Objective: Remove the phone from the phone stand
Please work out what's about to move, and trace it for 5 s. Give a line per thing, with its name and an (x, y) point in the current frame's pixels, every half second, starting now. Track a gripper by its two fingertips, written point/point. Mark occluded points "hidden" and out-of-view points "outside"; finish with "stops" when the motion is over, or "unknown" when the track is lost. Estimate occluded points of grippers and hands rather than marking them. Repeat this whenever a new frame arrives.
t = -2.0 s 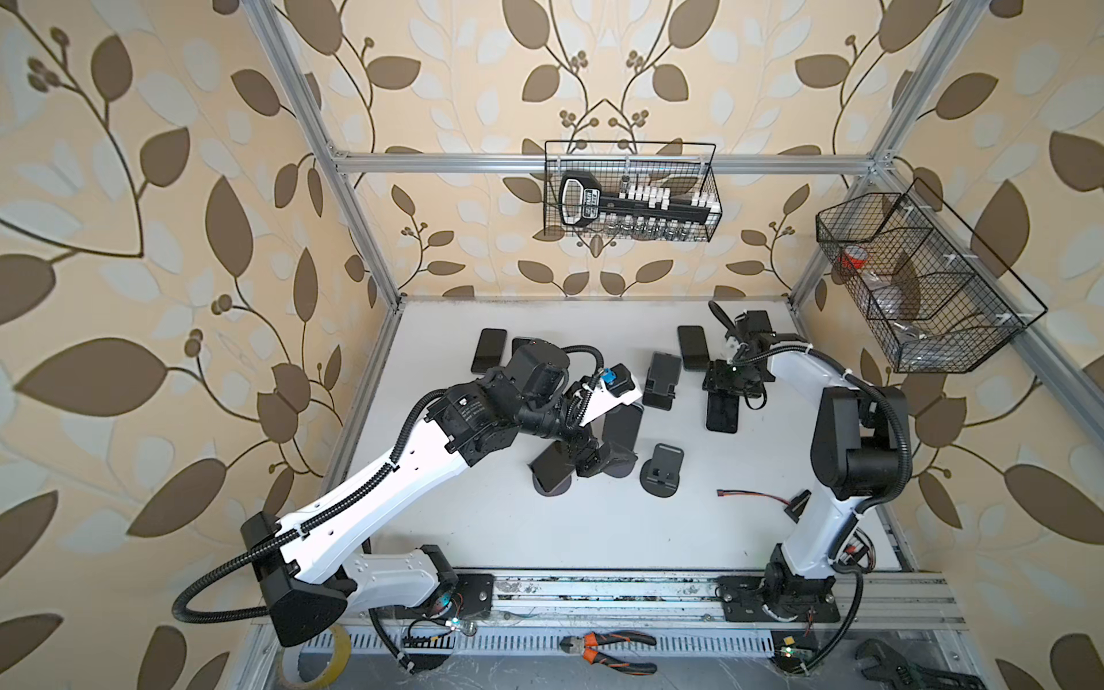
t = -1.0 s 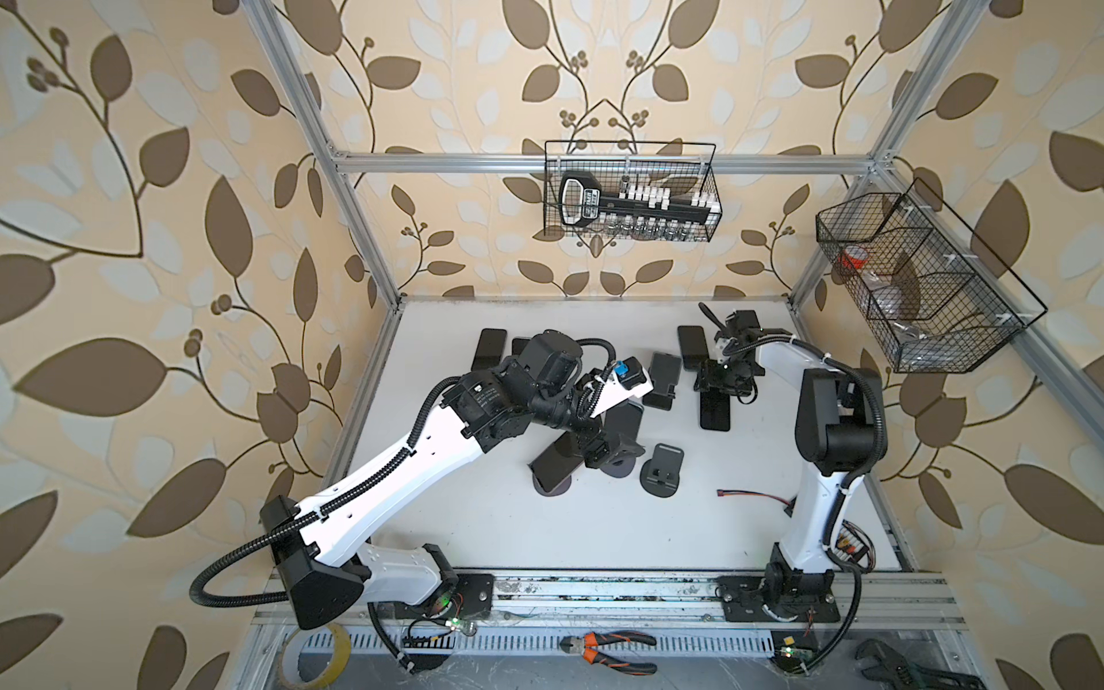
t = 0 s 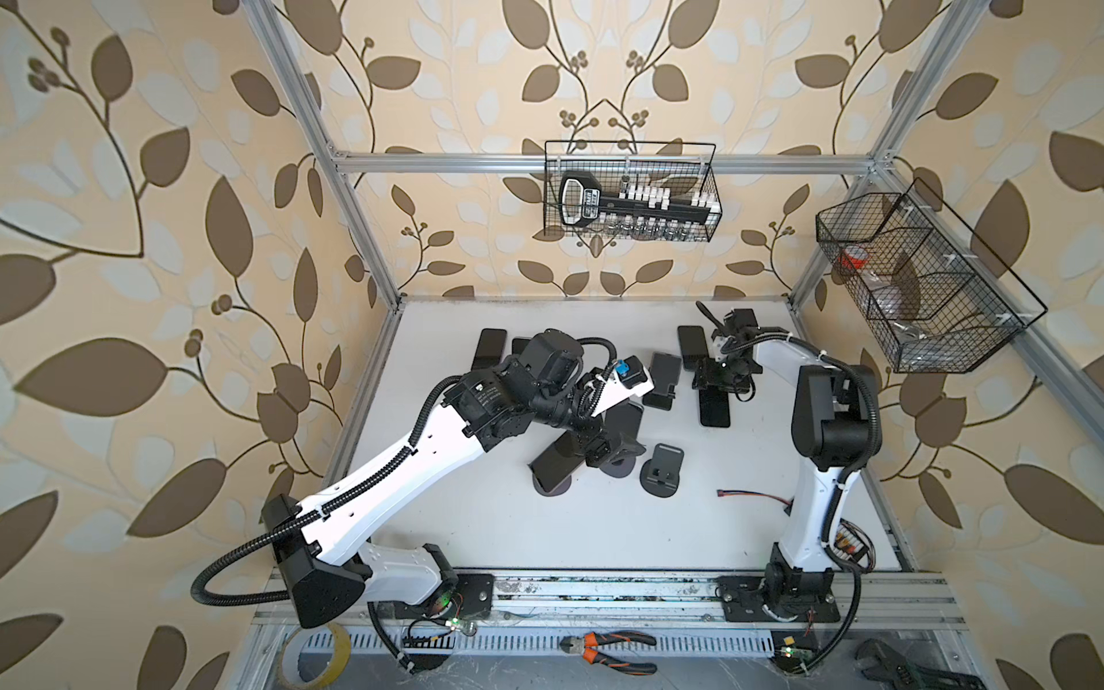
robot's left gripper: (628, 404)/(643, 451) (628, 404)/(643, 451) (610, 394)/(630, 441) (589, 383)/(615, 429) (579, 390)/(607, 434) (567, 388)/(600, 427) (533, 369)/(580, 399) (496, 364)/(544, 379) (492, 362)/(537, 370) (502, 364)/(543, 369) (508, 359)/(547, 363)
robot's right gripper: (695, 386)/(722, 390) (693, 385)/(722, 389) (689, 379)/(724, 384) (698, 357)/(734, 364) (705, 347)/(740, 355) (694, 336)/(725, 343) (624, 357)/(649, 348) (592, 373)/(611, 356) (581, 374)/(600, 357) (571, 378)/(591, 361) (570, 382)/(591, 363)

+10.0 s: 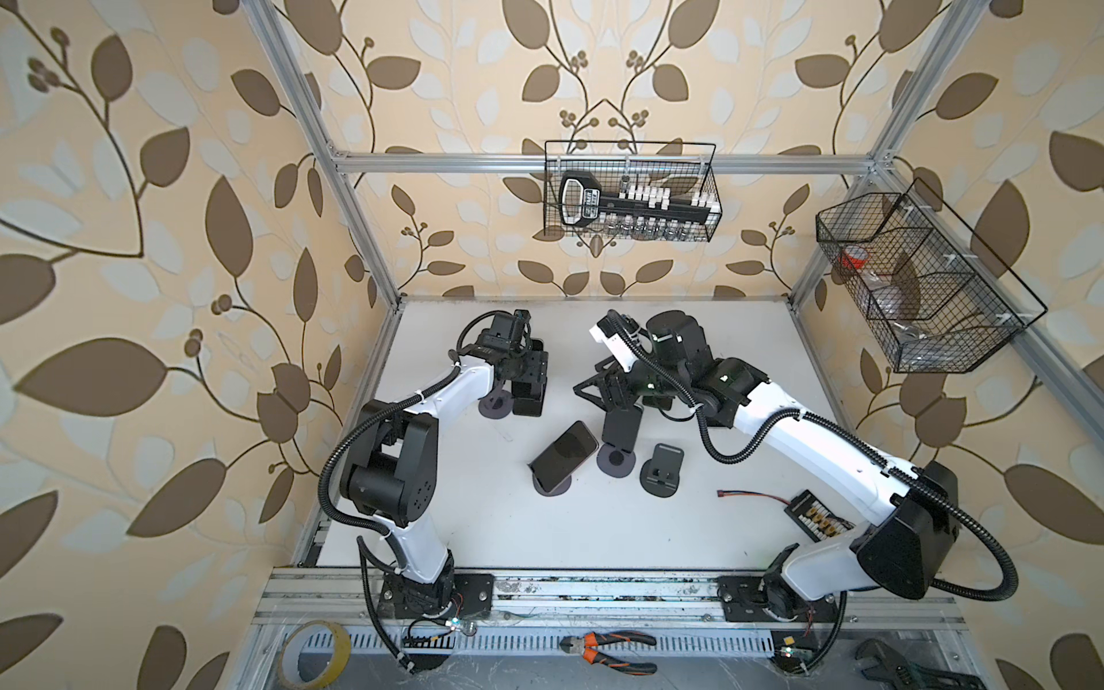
black phone: (528, 364) (528, 364) (528, 364) (528, 364) (528, 364) (527, 361) (525, 357) (523, 353) (518, 349) (510, 362) (499, 395)
robot's left gripper: (514, 364)/(546, 367) (516, 365)/(545, 368) (516, 365)/(544, 368) (516, 365)/(545, 368) (517, 365)/(545, 368) (517, 361)/(545, 364) (516, 358)/(545, 362) (513, 349)/(543, 354) (506, 345)/(537, 349) (500, 356)/(532, 361) (485, 384)/(519, 391)
robot's right gripper: (575, 390)/(595, 370) (576, 390)/(596, 370) (576, 390)/(596, 370) (577, 389)/(597, 369) (577, 388)/(598, 369) (577, 388)/(598, 369) (580, 385)/(601, 366) (582, 383)/(603, 365) (588, 386)/(609, 371) (594, 390)/(616, 377) (589, 402)/(611, 390)

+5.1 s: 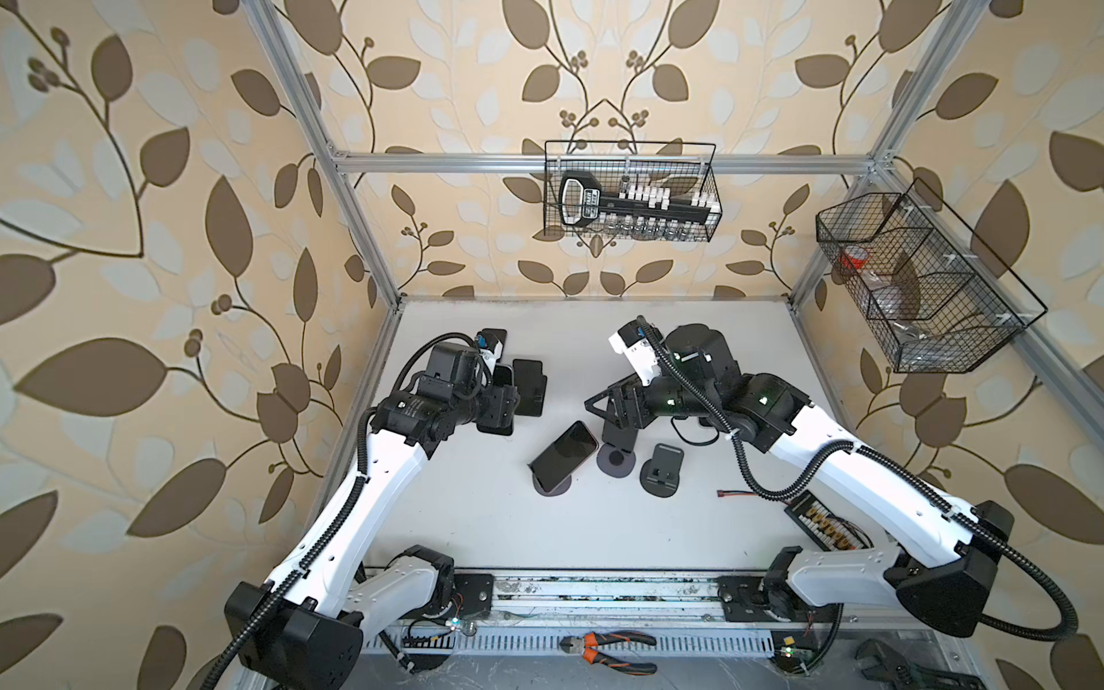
black phone: (497, 402) (490, 436) (490, 445) (491, 454) stops
robot's left gripper: (483, 393)/(516, 400) (478, 427)/(510, 435) (480, 429)/(510, 441) (482, 445)/(510, 457) (481, 447)/(508, 459) (477, 445)/(505, 455) (476, 448)/(505, 458) (474, 446)/(505, 457) (474, 440)/(506, 451) (472, 432)/(504, 442) (471, 427)/(503, 438)

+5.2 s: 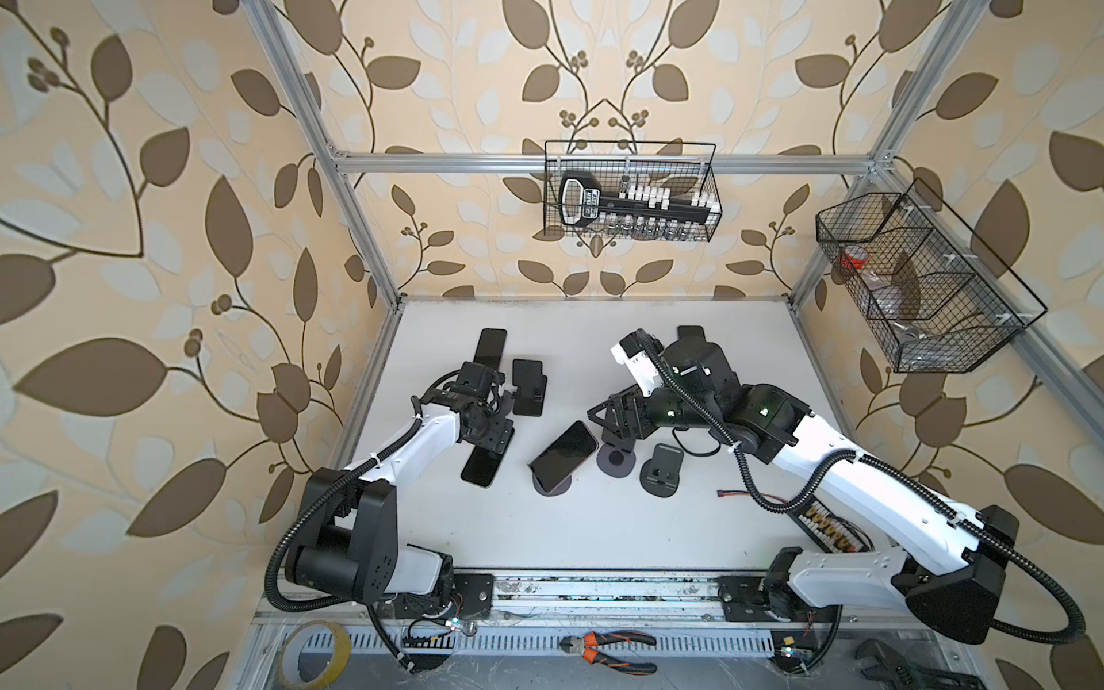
robot's left gripper: (470, 428)/(503, 439) (471, 426)/(504, 437) (471, 421)/(504, 431) (470, 414)/(504, 425) (473, 402)/(508, 413) (483, 396)/(517, 410) (499, 383)/(531, 400) (525, 385)/(556, 408) (536, 396)/(567, 419) (558, 402)/(589, 428) (591, 412)/(623, 441)
robot's right gripper: (589, 415)/(612, 402) (588, 415)/(611, 402) (584, 417)/(607, 405) (583, 418)/(606, 405) (587, 412)/(612, 400) (592, 401)/(619, 390) (614, 395)/(643, 383) (623, 397)/(653, 386) (630, 396)/(662, 386) (630, 395)/(662, 385) (646, 388)/(680, 379)

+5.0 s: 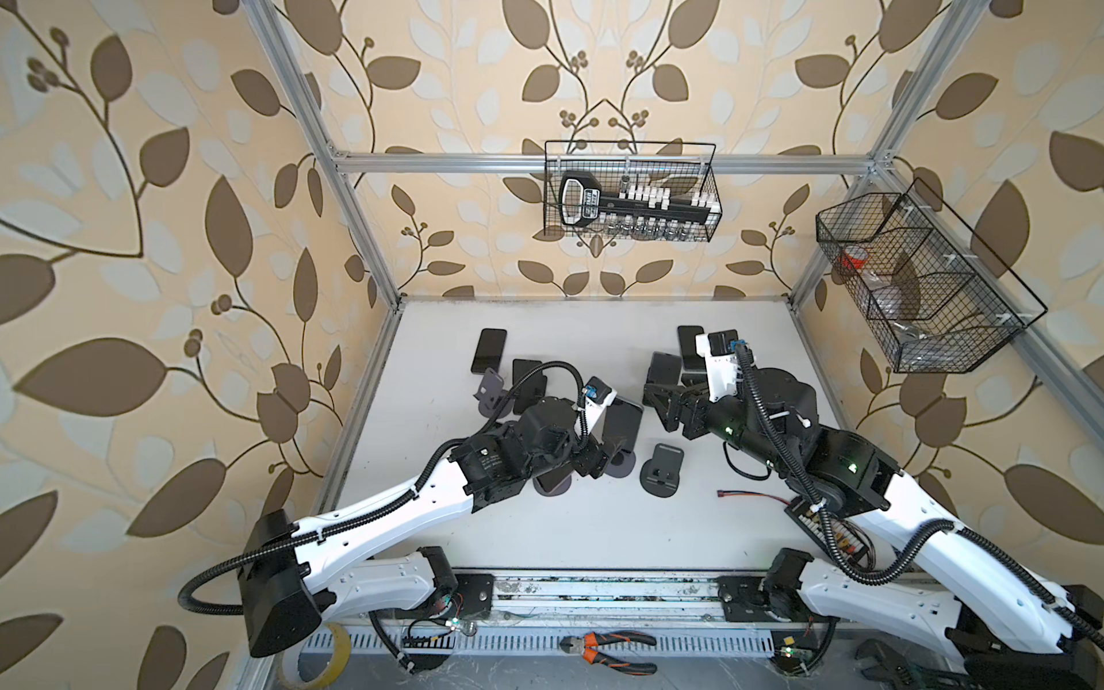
robot's left gripper: (591, 412)/(623, 441) (596, 415)/(631, 444) (603, 410)/(641, 440) (604, 411)/(644, 438) (609, 404)/(649, 431) stops
robot's right gripper: (646, 388)/(680, 379) (652, 390)/(696, 384) (653, 402)/(684, 396) (658, 411)/(686, 405) stops

